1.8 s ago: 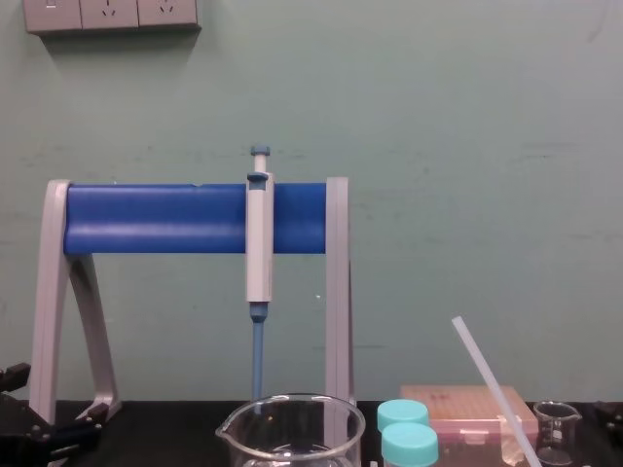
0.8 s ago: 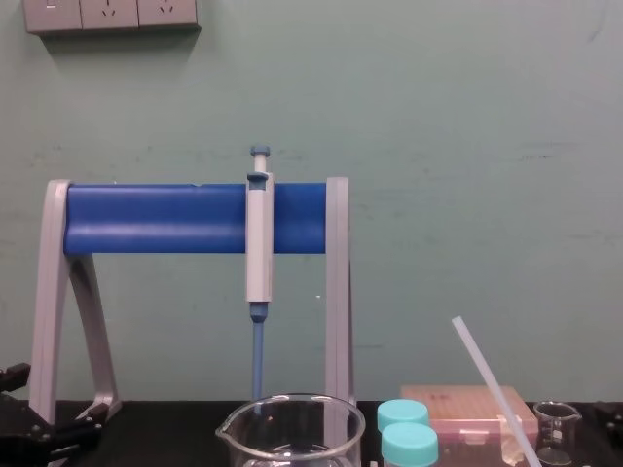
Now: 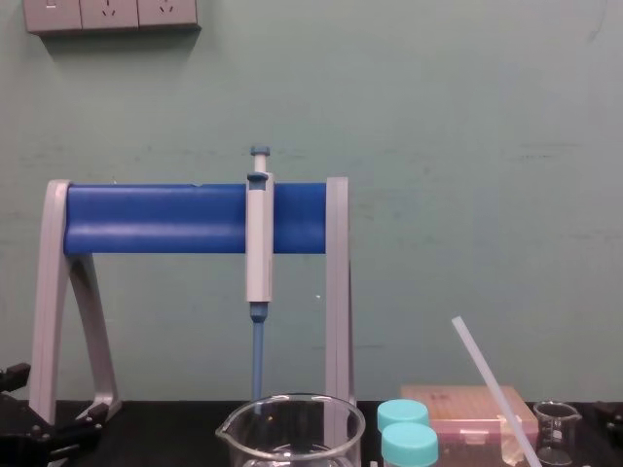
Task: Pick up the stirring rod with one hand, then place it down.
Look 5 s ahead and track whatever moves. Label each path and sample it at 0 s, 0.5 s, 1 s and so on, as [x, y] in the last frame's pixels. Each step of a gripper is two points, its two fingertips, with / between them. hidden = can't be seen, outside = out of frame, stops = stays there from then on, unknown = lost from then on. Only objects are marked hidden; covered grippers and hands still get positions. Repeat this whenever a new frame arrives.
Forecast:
right gripper: [598, 413]/[621, 375] [598, 413]/[621, 375] [576, 359]/[621, 312] [555, 306]/[621, 249] [484, 301]/[550, 240] [449, 316]/[509, 264] [439, 345]/[492, 309] [436, 378]/[487, 341] [435, 385]/[486, 348] [437, 383]/[481, 351] [444, 378]/[474, 355]

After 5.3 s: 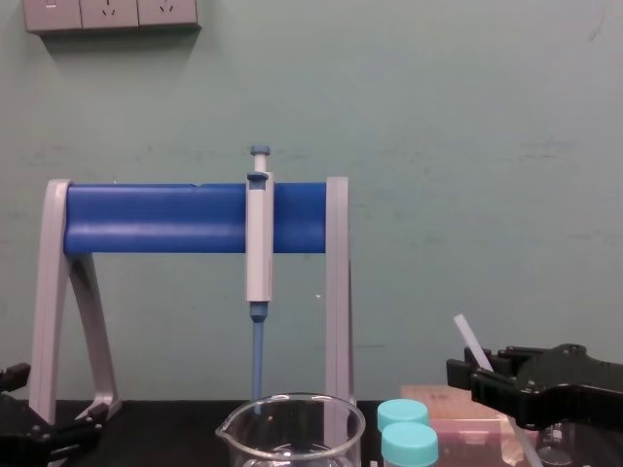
white stirring rod: [520, 433] [523, 431] [524, 430] [528, 373] [527, 306] [573, 296] [591, 303] [594, 307] [597, 312] stops
right gripper: [453, 373]/[469, 360] [461, 370]/[470, 363] [462, 369]/[471, 362] [474, 304]/[484, 297] [479, 229]/[490, 222] [529, 220]/[543, 212] [550, 227]/[564, 218] [552, 230]/[567, 222] [555, 233]/[570, 225] stops

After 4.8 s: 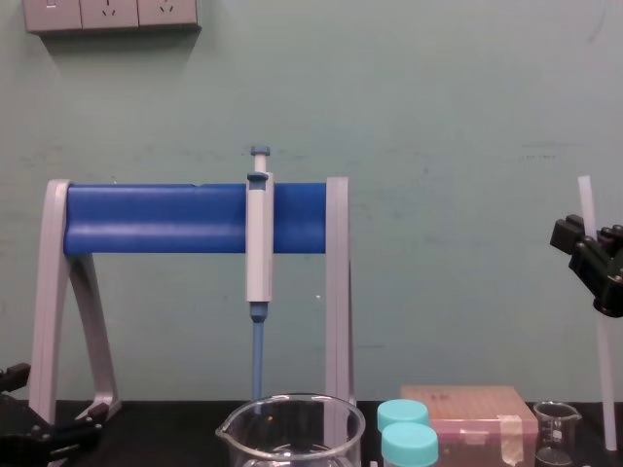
white stirring rod: [598, 313] [598, 313] [598, 313] [598, 313] [588, 310] [554, 328] [548, 348] [542, 372] [536, 395] [533, 421] [538, 428]
right gripper: [556, 234]/[571, 227] [556, 234]/[571, 227] [556, 234]/[571, 227] [556, 234]/[571, 227] [546, 232]/[562, 224] [509, 249]/[524, 240] [500, 270]/[514, 261] [494, 295]/[507, 285] [488, 319]/[500, 309] [481, 350]/[491, 341] [478, 361]/[489, 353]

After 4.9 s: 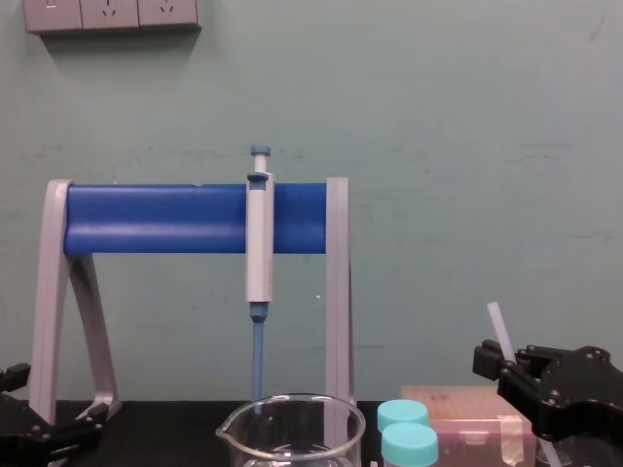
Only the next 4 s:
white stirring rod: [541, 428] [526, 430] [521, 432] stops
right gripper: [479, 361]/[489, 353] [474, 363]/[489, 351] [460, 369]/[492, 343] [453, 377]/[503, 337] [459, 342]/[515, 302] [531, 316]/[578, 276] [590, 331]/[621, 290] [597, 362]/[621, 321] [597, 359]/[621, 319]

